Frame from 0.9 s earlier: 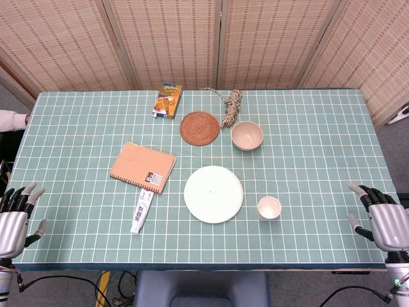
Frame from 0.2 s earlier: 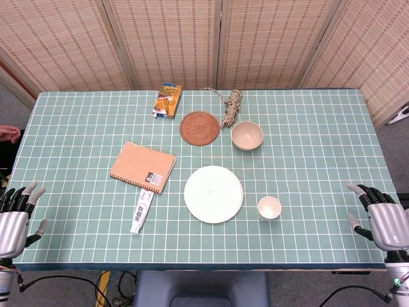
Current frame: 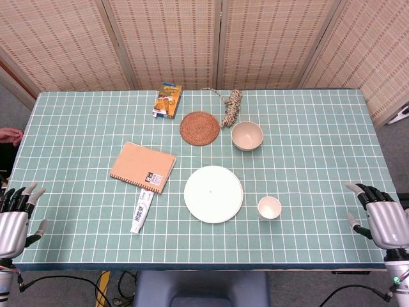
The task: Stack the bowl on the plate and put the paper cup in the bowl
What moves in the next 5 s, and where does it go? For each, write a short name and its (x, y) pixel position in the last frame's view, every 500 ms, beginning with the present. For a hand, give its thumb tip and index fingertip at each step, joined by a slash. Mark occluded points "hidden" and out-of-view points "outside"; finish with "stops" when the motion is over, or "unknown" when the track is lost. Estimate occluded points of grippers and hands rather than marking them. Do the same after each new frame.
beige bowl: (247, 136) (247, 136) (247, 136) (247, 136) (247, 136) (247, 136) (247, 134) (238, 133) (214, 163) (216, 180) (216, 188)
left robot hand: (45, 221)/(45, 189) (43, 222)/(42, 190) (40, 223)/(38, 192) (33, 226)/(30, 194) (29, 228)/(26, 196) (26, 230)/(21, 198) (26, 231)/(21, 198) (29, 229)/(25, 197) (30, 229)/(26, 197) (28, 232)/(25, 200) (28, 233)/(24, 201)
right robot hand: (348, 213)/(346, 184) (323, 193)/(318, 163) (289, 169)/(281, 141) (267, 158)/(258, 135) (255, 154)/(250, 138) (248, 151)/(247, 142) (248, 149)/(248, 142) (242, 149)/(241, 144) (226, 180)/(222, 173) (227, 196)/(221, 189) (230, 200)/(211, 180)
human hand: (18, 134)/(15, 145) (23, 136)/(21, 145) (21, 142)/(18, 152) (20, 145)/(16, 153) (19, 147)/(16, 155) stops

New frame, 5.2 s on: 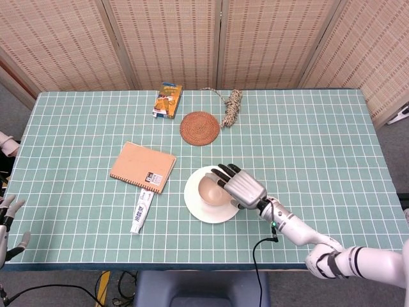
white paper cup: (269, 209) (269, 209) (269, 209) (269, 209) (268, 209) (265, 208) (247, 196) (221, 188) (212, 188) stops
left robot hand: (28, 233)/(24, 201) (37, 229)/(35, 197) (40, 228)/(37, 197) (36, 230)/(34, 198) (35, 231)/(32, 199) (34, 232)/(31, 199) (34, 232)/(31, 199) (33, 232)/(30, 200) (33, 232)/(30, 200) (35, 231)/(33, 199) (46, 228)/(44, 196)
right robot hand: (231, 201)/(206, 175) (271, 209)/(254, 187) (285, 220)/(269, 200) (281, 221)/(263, 199) (275, 219)/(257, 195) (268, 215)/(256, 198) (250, 200)/(239, 186) (224, 192)/(213, 178) (222, 188)/(208, 169) (234, 181)/(216, 156) (289, 183)/(278, 155)

